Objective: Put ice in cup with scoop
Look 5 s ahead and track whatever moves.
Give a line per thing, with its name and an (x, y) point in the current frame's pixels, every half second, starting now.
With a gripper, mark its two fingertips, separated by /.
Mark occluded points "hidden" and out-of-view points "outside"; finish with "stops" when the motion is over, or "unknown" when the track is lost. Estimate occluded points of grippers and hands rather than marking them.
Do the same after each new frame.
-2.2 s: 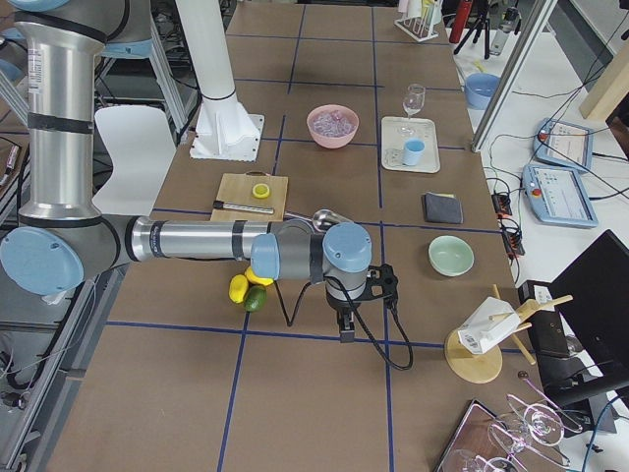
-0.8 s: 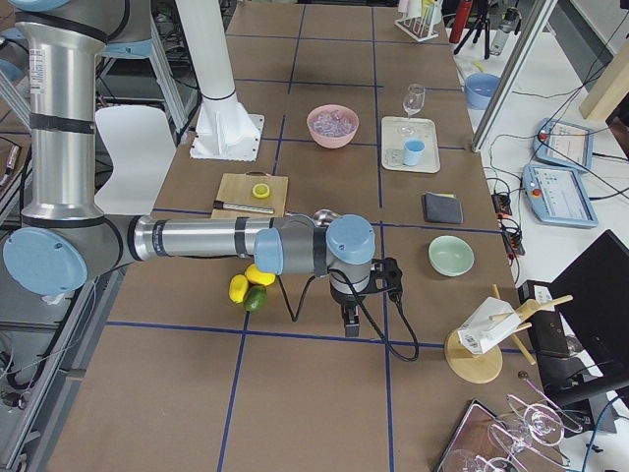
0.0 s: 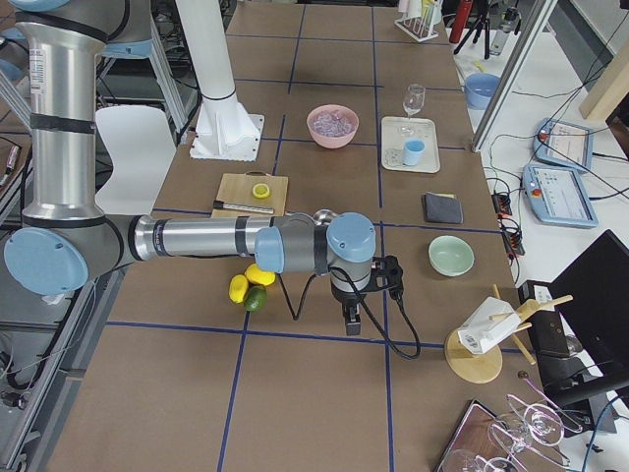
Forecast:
robot's left gripper: outside outside outside (381, 6)/(366, 13) (377, 37)/(359, 41) (365, 76)/(345, 78) (349, 101)/(329, 102) (343, 113)/(323, 113) (341, 117)/(321, 118) stops
robot's right gripper: (347, 292)/(351, 327) (348, 291)/(353, 325) (348, 290)/(353, 325) (348, 290)/(353, 325) (348, 289)/(353, 324) (348, 286)/(354, 320) (350, 280)/(358, 313) (349, 279)/(357, 312) (349, 262)/(356, 295) (340, 213)/(344, 240) (325, 195)/(323, 220)

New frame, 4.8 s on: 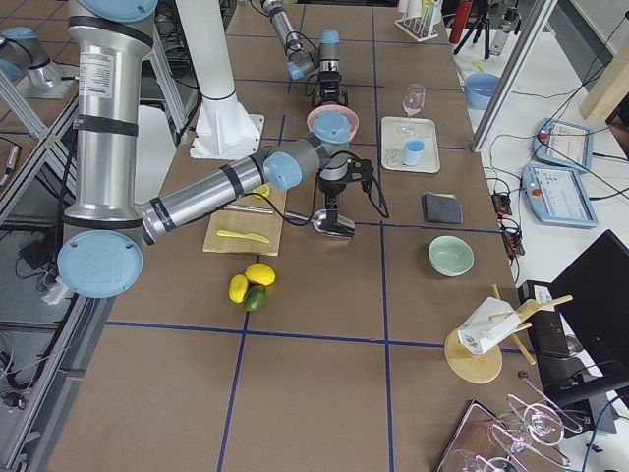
metal scoop: (327, 222) (327, 222) (327, 222) (327, 222) (327, 222) (327, 221) (328, 220) (328, 218) (332, 207) (335, 189) (333, 163)
robot's right gripper: (332, 197)/(332, 222) (313, 199)/(309, 222) (297, 200)/(294, 220) (294, 204)/(292, 219) (293, 209)/(291, 221) (292, 211)/(290, 222) (293, 211)/(291, 221) (292, 213)/(291, 218) (295, 204)/(295, 209) (299, 194)/(301, 199) (307, 180)/(310, 184)

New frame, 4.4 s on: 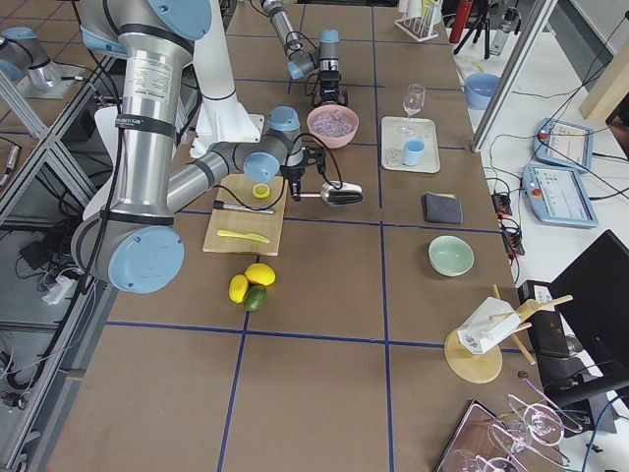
metal scoop: (335, 195) (334, 169) (332, 143) (330, 122) (325, 117) (322, 115) (321, 116) (321, 118) (321, 120) (324, 122) (330, 125)
robot's right gripper: (298, 195)/(298, 200) (305, 187)/(309, 191) (308, 149)/(312, 153) (298, 129)/(302, 132) (297, 120)/(302, 122) (303, 108)/(308, 109) (299, 108)/(304, 110) (297, 111)/(301, 112) (299, 116)/(304, 118) (305, 125)/(310, 126) (309, 136)/(313, 137)

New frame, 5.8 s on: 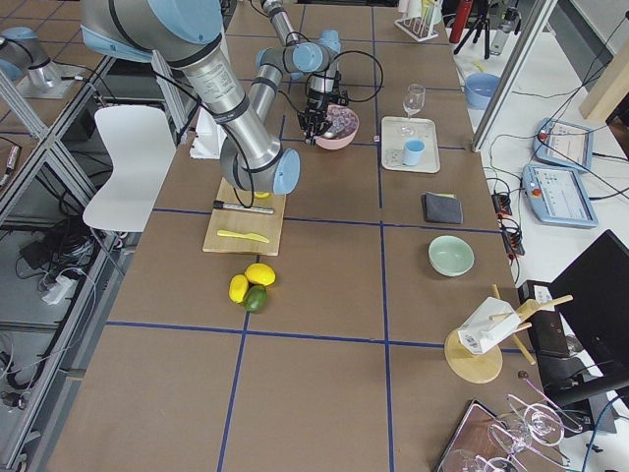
metal scoop: (329, 131) (330, 130) (341, 128) (358, 124) (375, 120) (391, 125) (400, 133) (403, 139) (403, 138) stops
scoopful of ice cubes: (335, 126) (335, 126) (346, 124) (363, 120) (381, 116) (397, 122) (406, 129) (409, 134) (408, 134) stops
robot's right gripper: (307, 144)/(311, 146) (308, 145)/(313, 147) (310, 137)/(315, 139) (321, 130)/(325, 133) (338, 129)/(341, 132) (354, 131)/(357, 134) (371, 146)/(374, 149) (374, 149)/(378, 152) (374, 142)/(379, 144) (374, 141)/(380, 142) (377, 135)/(383, 137)

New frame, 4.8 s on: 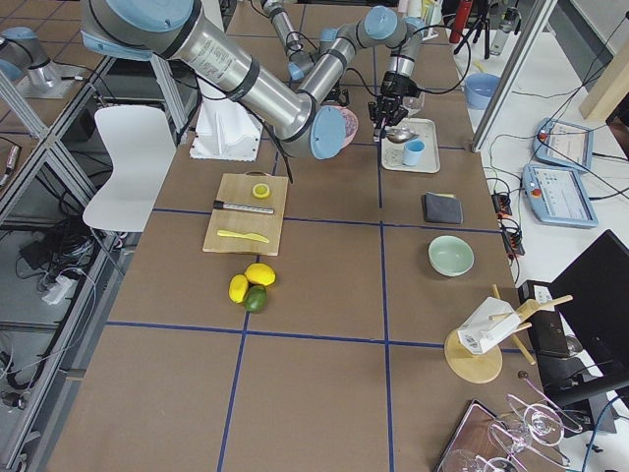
metal scoop: (400, 135) (403, 132) (406, 130) (406, 130) (407, 130) (409, 130) (403, 142) (389, 164) (375, 187) (359, 205) (345, 214)
robot's right gripper: (375, 137)/(381, 139) (381, 132)/(387, 133) (382, 129)/(388, 131) (383, 129)/(388, 130) (383, 128)/(388, 130) (383, 127)/(389, 129) (380, 147)/(385, 150) (360, 175)/(363, 179) (331, 185)/(331, 189) (315, 203)/(314, 208) (299, 214)/(298, 218)

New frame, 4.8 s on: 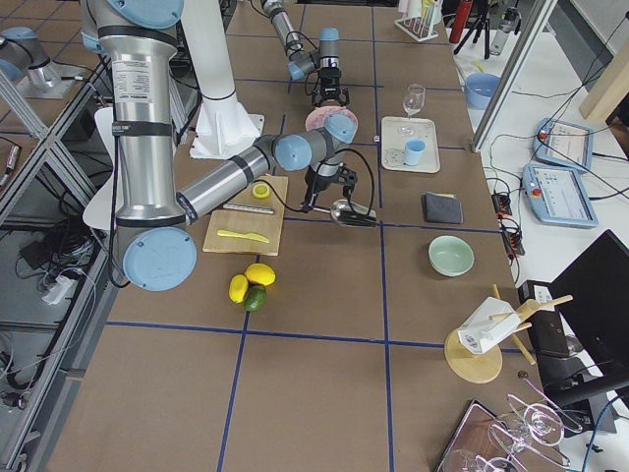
metal scoop: (347, 212) (341, 216) (336, 220) (330, 223) stops
robot's left gripper: (342, 116)/(321, 117) (342, 116)/(321, 117) (341, 116)/(321, 117) (341, 116)/(321, 117) (341, 116)/(320, 117) (341, 116)/(320, 117) (342, 116)/(321, 117) (342, 116)/(321, 117) (342, 116)/(321, 117) (350, 109)/(329, 111) (368, 91)/(348, 94)
robot's right gripper: (305, 207)/(304, 212) (294, 220)/(292, 225) (292, 220)/(291, 224) (292, 219)/(291, 224) (293, 216)/(291, 222) (297, 207)/(294, 221) (317, 201)/(313, 221) (341, 229)/(344, 252) (351, 278)/(359, 308) (346, 294)/(353, 327) (345, 296)/(352, 329)

